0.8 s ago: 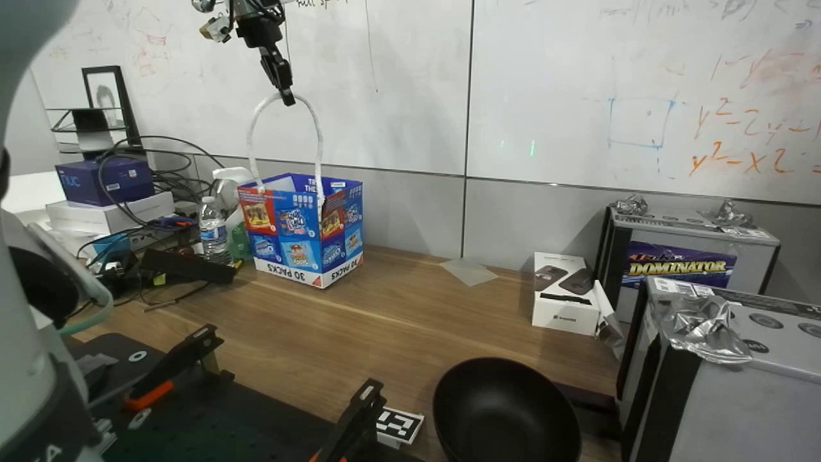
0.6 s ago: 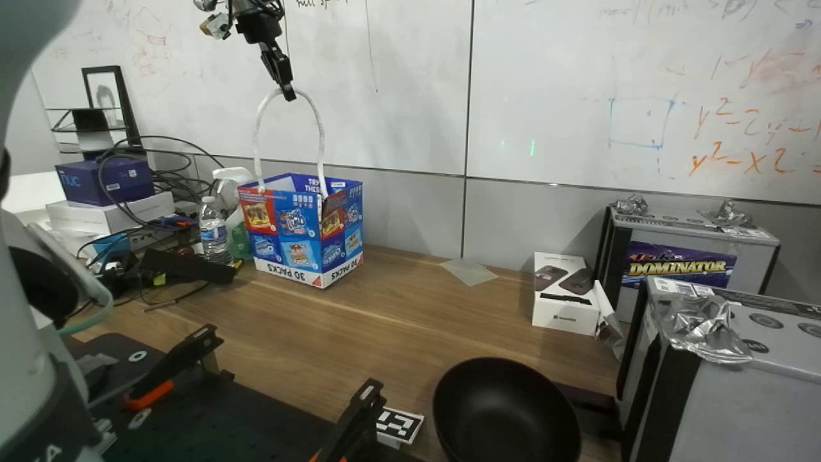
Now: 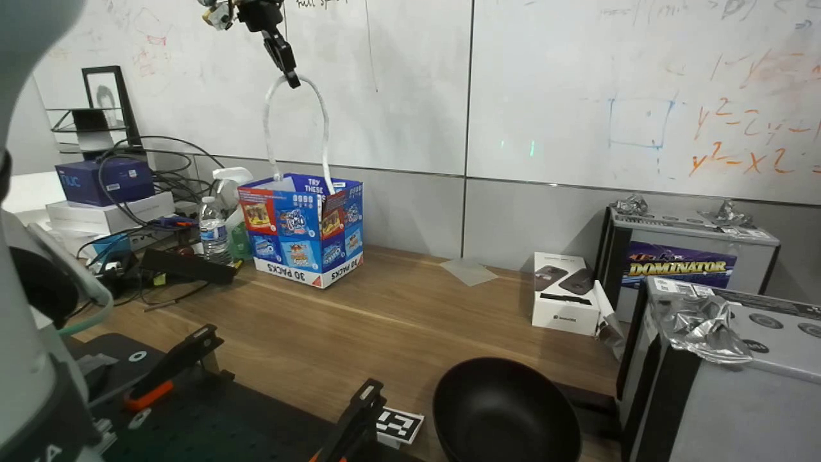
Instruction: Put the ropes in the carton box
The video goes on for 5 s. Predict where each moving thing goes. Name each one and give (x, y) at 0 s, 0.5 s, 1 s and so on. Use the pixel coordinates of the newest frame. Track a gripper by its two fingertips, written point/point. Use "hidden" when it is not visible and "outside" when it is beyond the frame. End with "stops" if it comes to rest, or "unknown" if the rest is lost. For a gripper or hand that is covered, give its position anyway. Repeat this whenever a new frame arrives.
white rope: (298, 128) (308, 135) (316, 154) (315, 164) (311, 171) (309, 176) hidden hidden hidden hidden hidden
gripper: (298, 87)/(296, 86) (310, 96)/(309, 96) (318, 116)/(317, 115) (320, 125)/(319, 125) (313, 135)/(312, 134) (314, 140)/(310, 139) (322, 137)/(307, 141) (339, 96)/(307, 104) (347, 43)/(296, 50) outside outside/(286, 14)

